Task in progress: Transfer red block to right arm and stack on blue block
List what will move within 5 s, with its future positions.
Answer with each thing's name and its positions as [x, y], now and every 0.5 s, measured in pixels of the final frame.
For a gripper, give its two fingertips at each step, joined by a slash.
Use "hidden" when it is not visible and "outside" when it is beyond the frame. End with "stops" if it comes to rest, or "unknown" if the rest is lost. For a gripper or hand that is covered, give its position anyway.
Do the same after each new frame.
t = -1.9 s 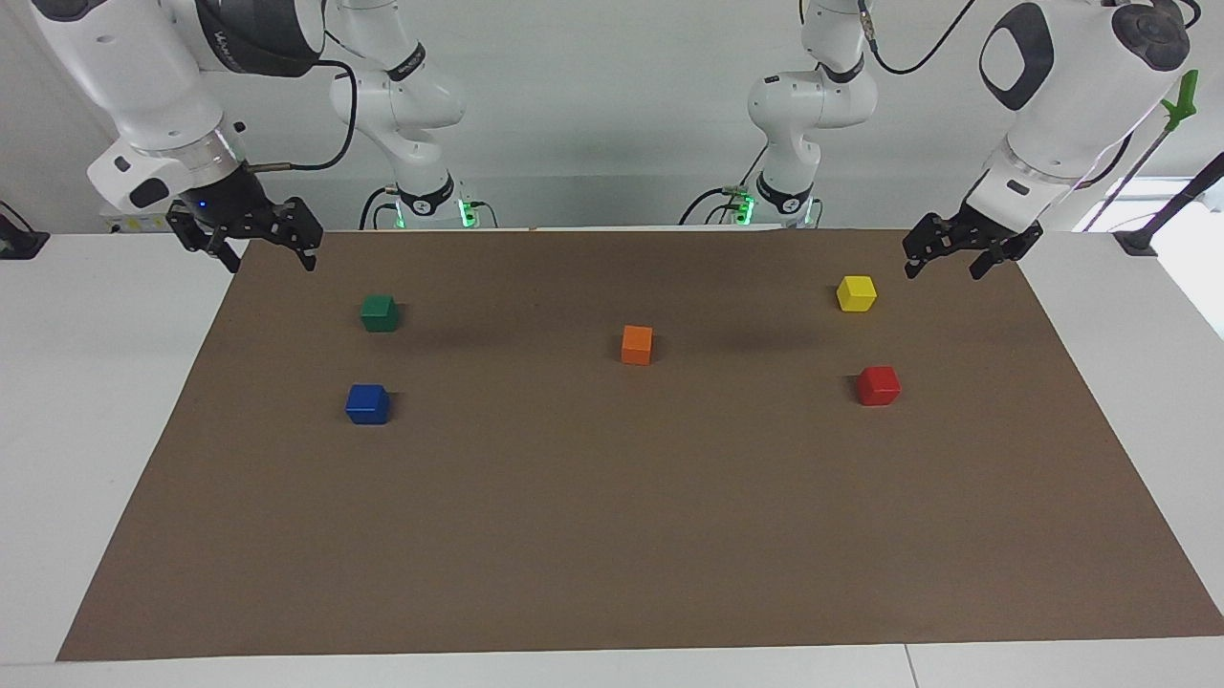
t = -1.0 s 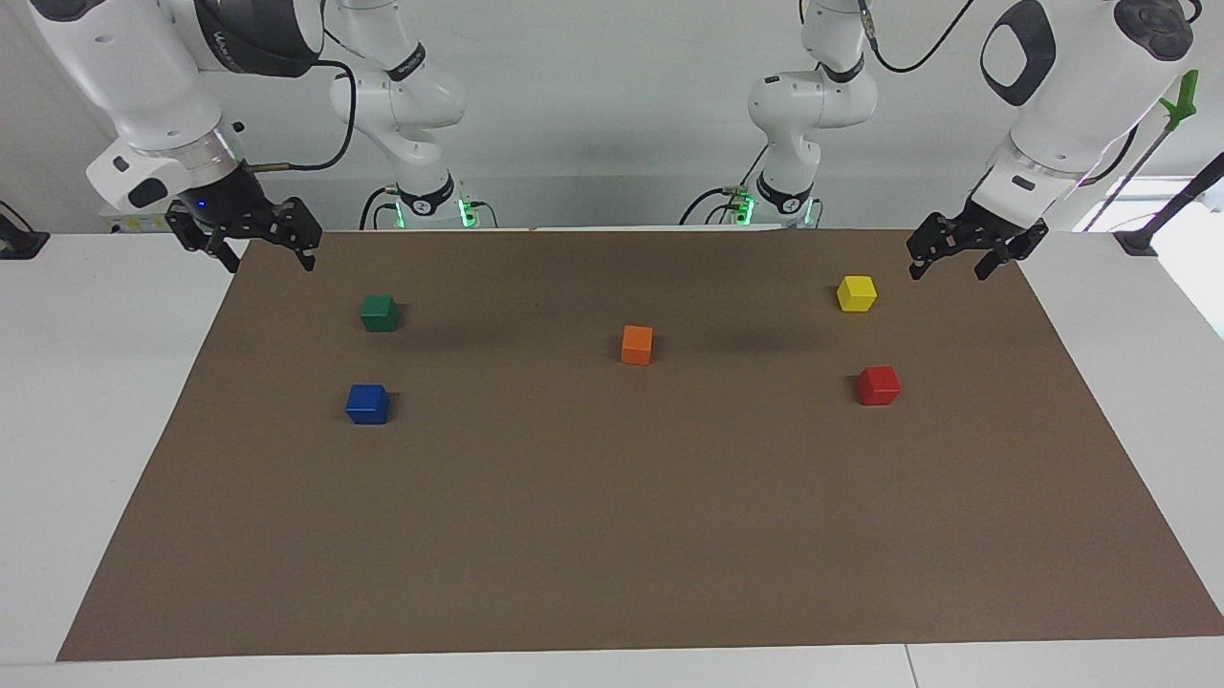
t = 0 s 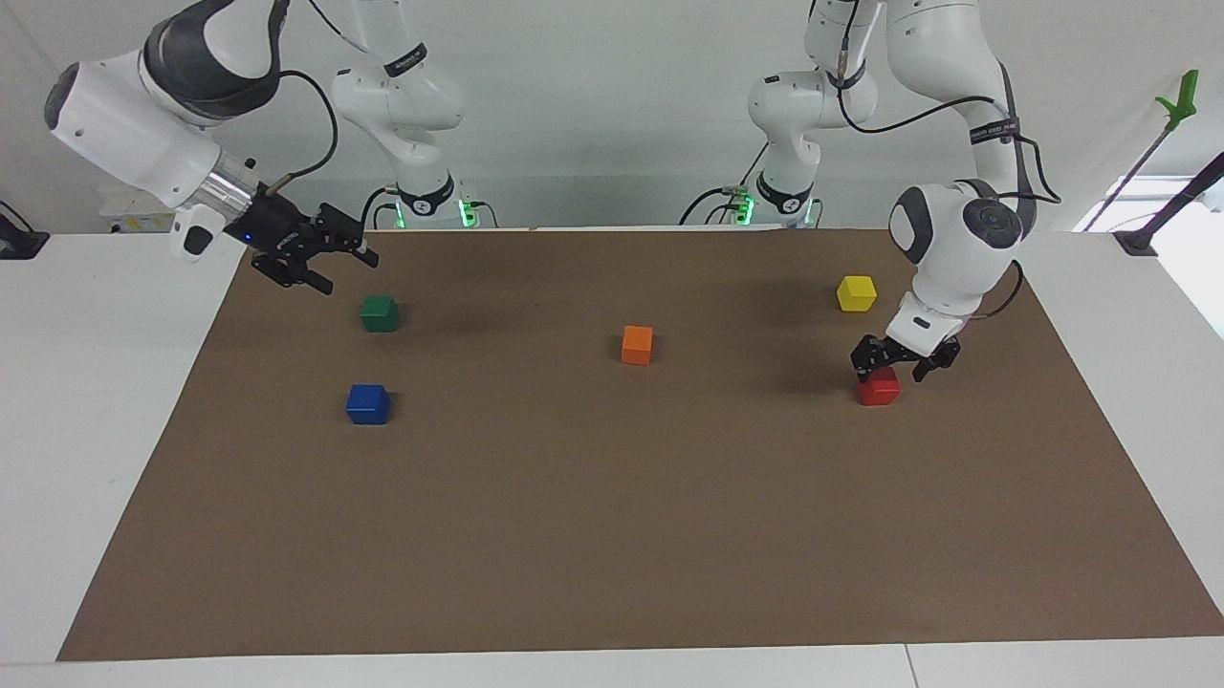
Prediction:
red block: [878, 386] [878, 386] [878, 386] [865, 366] [776, 282] [677, 229] [639, 215] [610, 206] [591, 208] stops
robot's left gripper: [864, 379]/[915, 377] [859, 387]/[909, 385] [867, 389]/[896, 388] [856, 370]/[882, 363] [788, 279]/[812, 270] [668, 236]/[682, 216] [636, 227]/[636, 200] [605, 223]/[601, 195] stops
robot's right gripper: [333, 288]/[376, 263] [394, 278]/[406, 235] [447, 244]/[436, 196] [483, 213]/[454, 171] [523, 214]/[488, 180] [564, 216]/[526, 183] [579, 215]/[537, 187] [604, 231]/[566, 199] [608, 221]/[568, 189] [605, 212]/[563, 184] [612, 203]/[585, 184]

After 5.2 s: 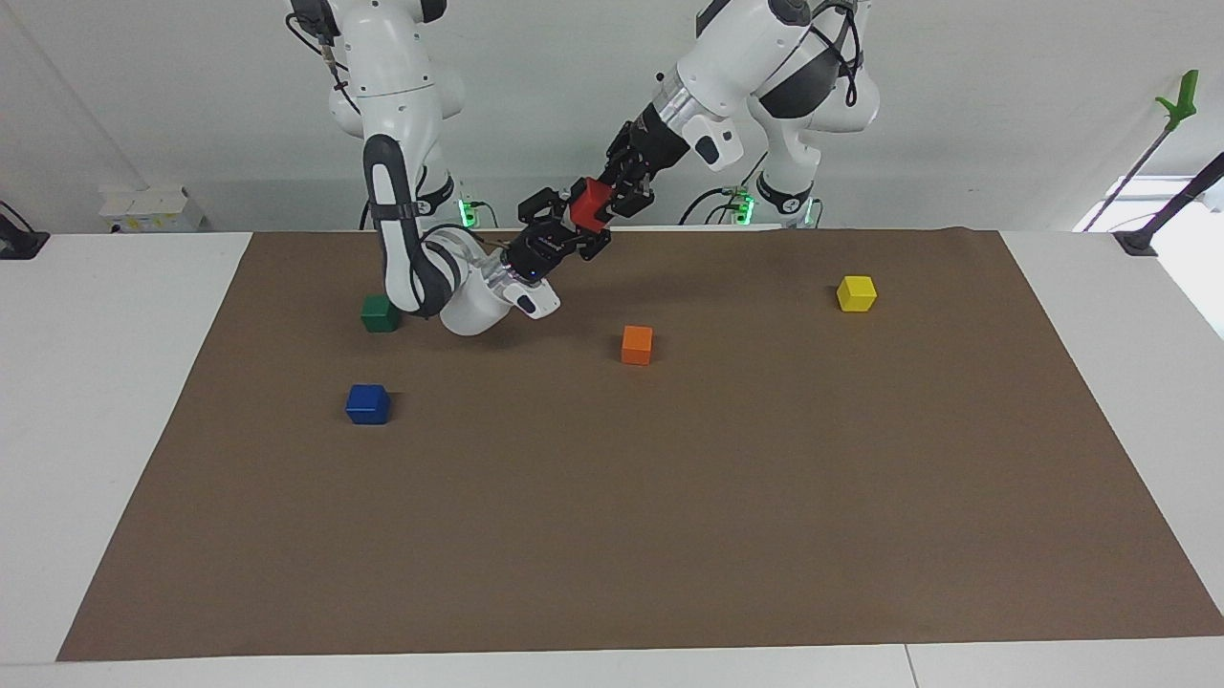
red block: [591, 204] [590, 204] [588, 204] [557, 215] [518, 202] [480, 190] [425, 211] [393, 253] [375, 294] [361, 342] [355, 378]
robot's left gripper: [599, 219]/[596, 193] [609, 224]/[605, 179] [710, 248]/[713, 209] [845, 274]/[879, 247] [897, 256]/[954, 242] [931, 294]/[988, 280] [894, 291]/[954, 281] [909, 282]/[973, 277] [912, 271]/[976, 268] [905, 275]/[969, 273] [909, 282]/[973, 280]
robot's right gripper: [613, 203]/[586, 184] [613, 202]/[585, 182] [610, 203]/[582, 183] [580, 218]/[557, 194] [541, 209]/[529, 177] [495, 194]/[496, 160] [429, 217]/[450, 191] [377, 261]/[413, 252] [354, 314]/[391, 312] [343, 359]/[378, 361] [342, 378]/[377, 382]

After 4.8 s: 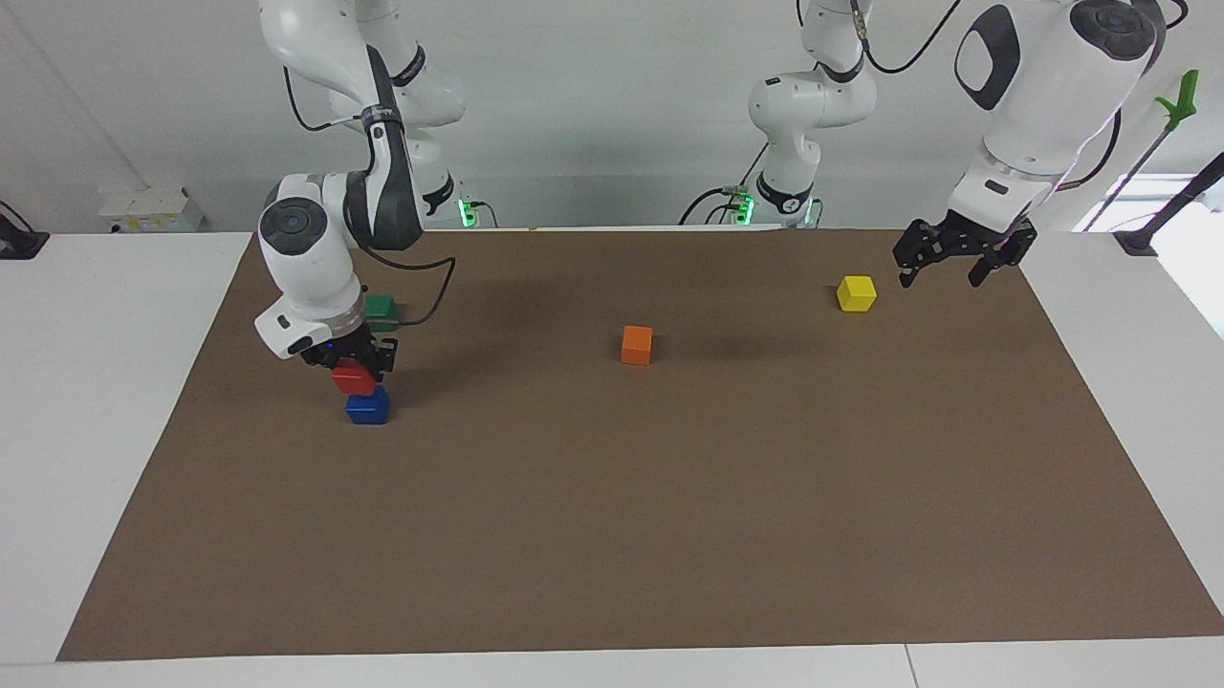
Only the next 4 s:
robot's right gripper: [341, 374]/[376, 377] [348, 388]/[382, 391] [345, 391]/[379, 394] [343, 388]/[382, 394] [332, 379]/[386, 388] [291, 343]/[356, 344] [272, 282]/[342, 277] [242, 236]/[315, 233] [240, 250]/[311, 247]

